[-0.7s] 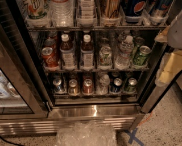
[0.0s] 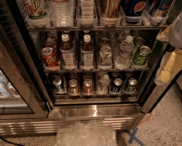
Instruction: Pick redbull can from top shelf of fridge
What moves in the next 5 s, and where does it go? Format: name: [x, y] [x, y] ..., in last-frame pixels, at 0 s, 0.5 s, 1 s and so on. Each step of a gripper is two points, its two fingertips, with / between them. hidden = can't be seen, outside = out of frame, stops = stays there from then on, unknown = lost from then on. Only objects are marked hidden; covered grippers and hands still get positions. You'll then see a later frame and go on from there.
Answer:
robot gripper with yellow fingers: [158, 82]/[157, 38] [163, 73]/[175, 34] [159, 59]/[181, 27] [153, 46]/[181, 20] [151, 42]/[180, 17] [143, 41]/[171, 21] [134, 39]/[159, 29] [138, 33]/[159, 29] [142, 29]/[161, 25] [145, 26]/[163, 23] [151, 23]/[168, 21]

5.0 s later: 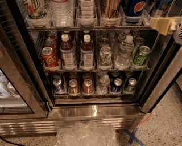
blue and silver Red Bull can: [160, 10] [160, 10] [160, 10] [160, 10] [160, 10] [160, 10] [160, 10] [159, 8] [157, 5] [155, 7] [162, 19]
robot gripper with yellow fingers: [151, 23]/[168, 21] [151, 18]/[167, 16] [152, 14]/[167, 12] [151, 10]/[166, 9] [152, 6]/[165, 5] [152, 3]/[165, 3] [153, 3]/[164, 3] [153, 2]/[165, 1] [152, 0]/[164, 0] [149, 0]/[161, 0] [152, 13]/[166, 11]

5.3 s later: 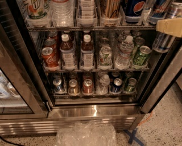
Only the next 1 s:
blue and silver Red Bull can: [168, 28] [167, 31] [164, 34]
robot gripper with yellow fingers: [157, 26]/[172, 22] [155, 30]/[170, 25] [150, 33]/[167, 28]

